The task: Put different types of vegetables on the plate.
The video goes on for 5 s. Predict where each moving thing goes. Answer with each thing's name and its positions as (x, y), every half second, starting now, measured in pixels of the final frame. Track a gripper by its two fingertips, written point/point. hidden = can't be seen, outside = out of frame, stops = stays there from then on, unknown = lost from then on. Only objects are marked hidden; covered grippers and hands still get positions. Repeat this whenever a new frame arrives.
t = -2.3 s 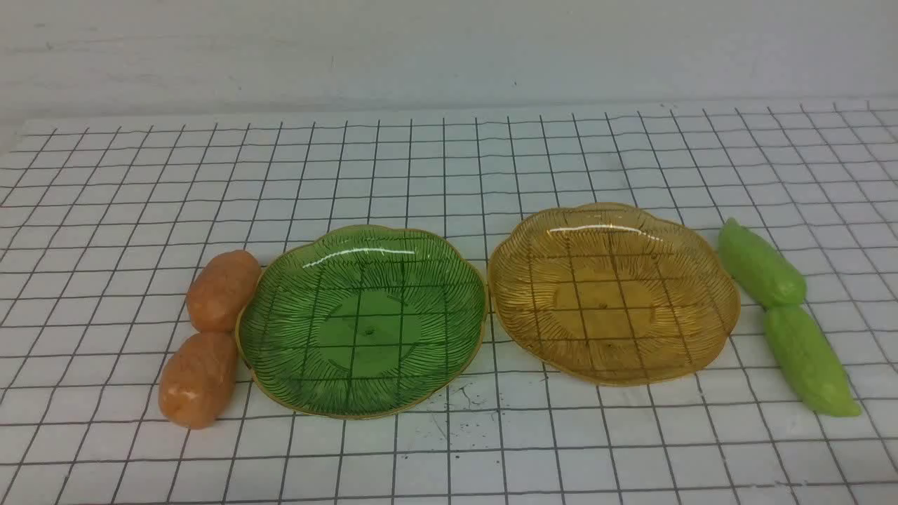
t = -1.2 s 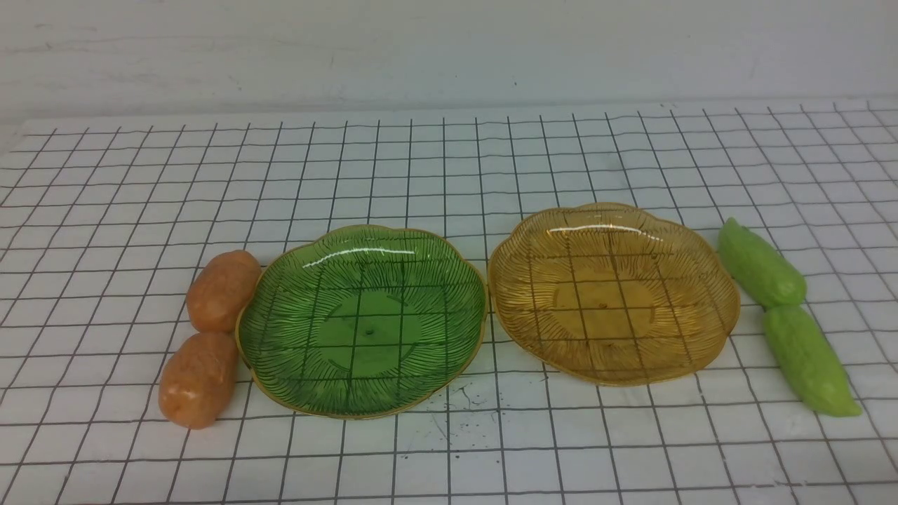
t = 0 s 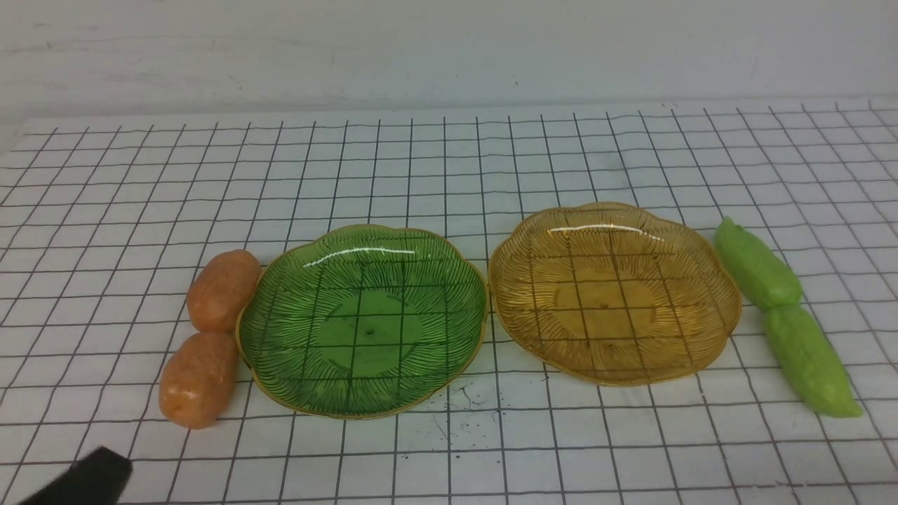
green cucumber: (810, 361) (810, 361) (810, 361) (810, 361) (810, 361) (754, 307) (671, 257) (611, 286) (605, 311) stops
robot's left gripper: (119, 470)/(119, 470) (234, 480)/(234, 480) (220, 494)/(220, 494) (219, 489)/(219, 489) (219, 485)/(219, 485) (219, 495)/(220, 495) stops
robot's right gripper: outside outside (841, 362)/(846, 362) (813, 333)/(841, 329) (781, 387)/(848, 375) (826, 383)/(872, 373) (632, 286)/(668, 288) (584, 306)/(646, 305) (752, 234)/(774, 229) (761, 278)/(813, 274) (742, 298)/(798, 293)

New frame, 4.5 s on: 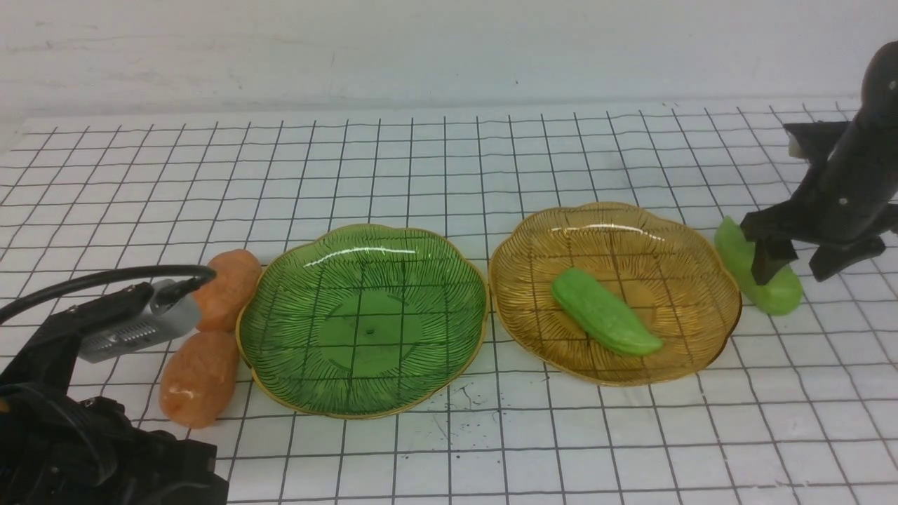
brown potato: (198, 377) (198, 377) (198, 377) (198, 377) (198, 377) (198, 377) (201, 375) (281, 342) (361, 309) (410, 303) (410, 332)
green cucumber: (759, 268) (759, 268) (706, 273) (663, 284) (662, 309) stops
robot's left gripper: (219, 502)/(219, 502) (218, 501)/(218, 501) outside (136, 434)/(174, 431) (147, 394)/(209, 387) (157, 404)/(214, 404) (172, 412)/(221, 412) (102, 367)/(156, 372) (322, 319)/(368, 322) (378, 308)/(437, 313) (210, 243)/(266, 251)
robot's right gripper: (761, 278)/(813, 274) (742, 298)/(798, 293) (753, 206)/(796, 208) (649, 319)/(690, 314) (639, 323)/(705, 315) (693, 233)/(756, 226) (737, 258)/(798, 250) (739, 296)/(799, 287) (733, 296)/(792, 287) stops

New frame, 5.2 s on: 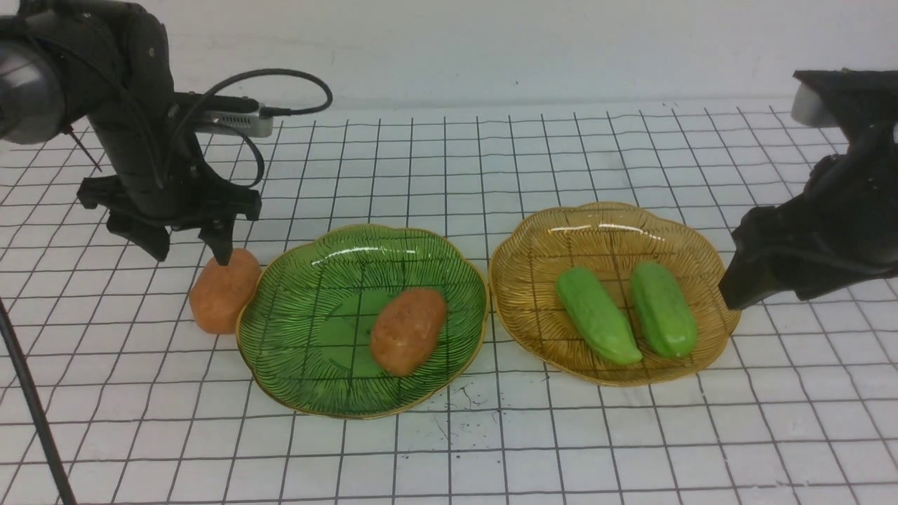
brown potato: (224, 292) (224, 292) (224, 293) (222, 297) (212, 297) (212, 297) (212, 297) (205, 311) (247, 224) (290, 266) (332, 307)
robot's left gripper: (173, 252)/(224, 256) (206, 237)/(252, 239) (210, 247)/(265, 249) (209, 262)/(246, 267) (161, 177)/(161, 177) (176, 225)/(204, 226) (177, 289)/(246, 280) (193, 297)/(239, 293) (263, 212)/(309, 206) (340, 264)/(385, 267) (339, 230)/(401, 236)
robot's right gripper: (732, 295)/(792, 287) (732, 295)/(792, 287) (732, 295)/(791, 287) (732, 295)/(792, 287) (732, 295)/(792, 287) (732, 295)/(792, 287) (732, 295)/(791, 287) (732, 295)/(791, 287) (727, 292)/(787, 284) (732, 306)/(789, 297) (860, 386)/(885, 379)

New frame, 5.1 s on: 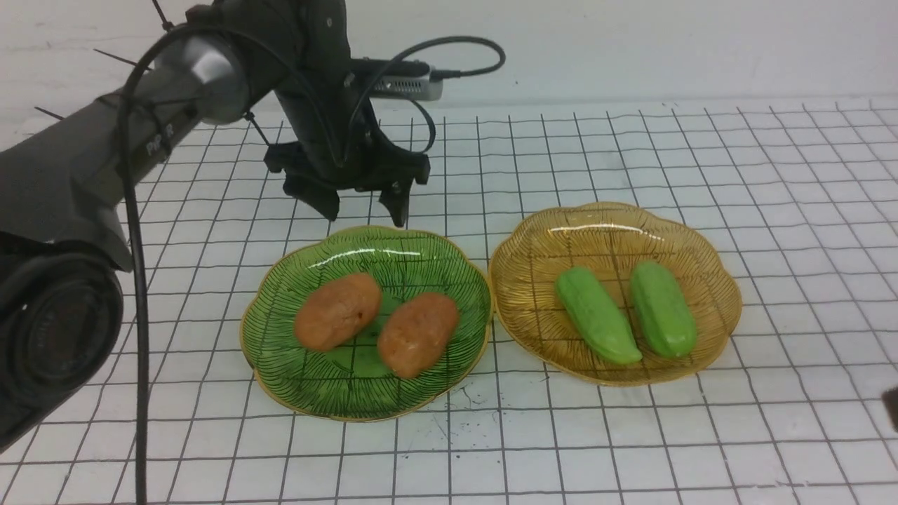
robot's left gripper: (342, 217)/(400, 223) (371, 198)/(375, 199) (370, 184)/(370, 184) (343, 90)/(343, 90) (322, 55)/(322, 55) (181, 209)/(181, 209) (58, 418)/(58, 418) (46, 414)/(46, 414) (88, 473)/(88, 473) outside outside
robot's right gripper: (897, 407)/outside outside outside outside outside outside stops

